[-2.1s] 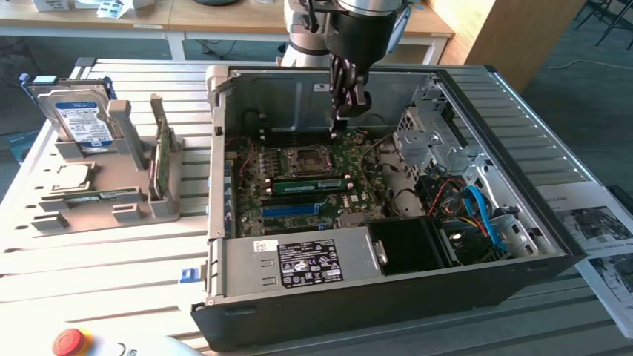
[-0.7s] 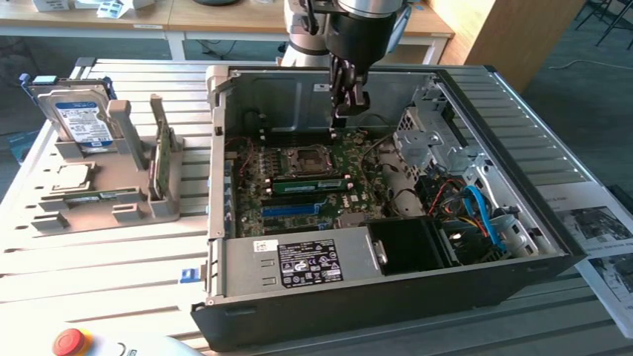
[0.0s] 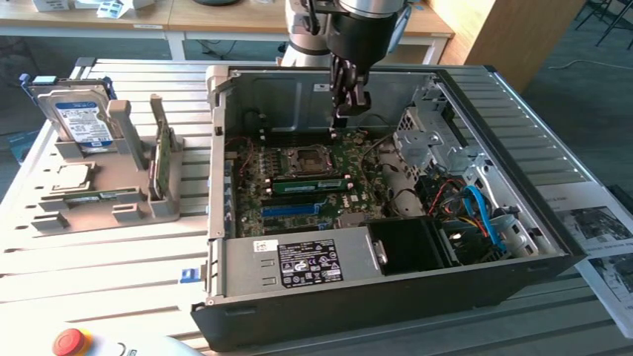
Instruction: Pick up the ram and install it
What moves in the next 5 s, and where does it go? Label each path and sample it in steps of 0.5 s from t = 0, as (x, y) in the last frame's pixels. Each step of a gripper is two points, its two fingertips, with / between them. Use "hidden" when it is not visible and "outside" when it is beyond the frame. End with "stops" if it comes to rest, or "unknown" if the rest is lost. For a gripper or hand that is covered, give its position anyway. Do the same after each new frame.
gripper: (336, 126)/(336, 126) (340, 126)/(341, 126) (345, 126)/(345, 127) (348, 127)/(348, 127) (349, 127)/(350, 127) (349, 127)/(349, 127) (349, 129)/(349, 129) (348, 131)/(349, 131) (348, 134)/(348, 134) (347, 137)/(347, 137) (347, 139)/(347, 140)

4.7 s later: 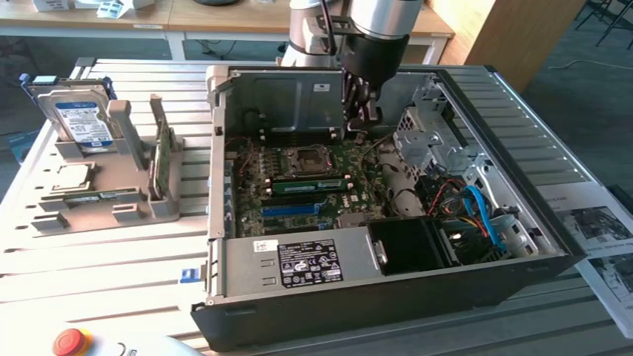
gripper: (347, 138)/(347, 138) (346, 141)/(346, 141) (346, 144)/(346, 144) (345, 147)/(345, 148) (344, 150)/(344, 151) (344, 154)/(344, 154) (343, 157)/(343, 157) (342, 160)/(342, 160) (342, 163)/(342, 164) (341, 166)/(341, 167) (340, 169)/(340, 170)

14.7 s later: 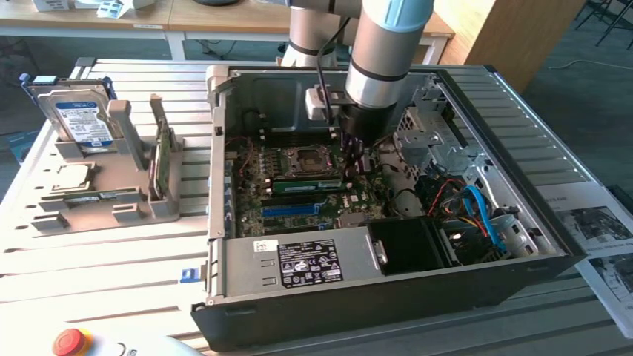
gripper: (345, 181)/(345, 182) (345, 182)/(345, 182) (345, 181)/(345, 181) (344, 180)/(344, 180) (344, 178)/(344, 178) (344, 177)/(344, 177) (344, 176)/(344, 177) (342, 176)/(342, 177) (336, 176)/(336, 176) (329, 175)/(329, 176) (321, 176)/(321, 176)

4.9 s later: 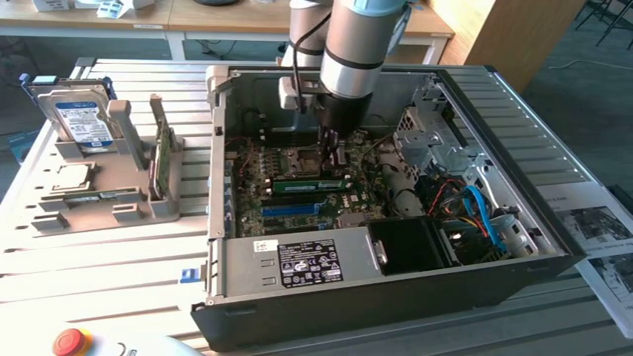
gripper: (323, 176)/(323, 176) (316, 176)/(316, 176) (310, 176)/(310, 176) (306, 177)/(306, 177) (305, 177)/(305, 177) stops

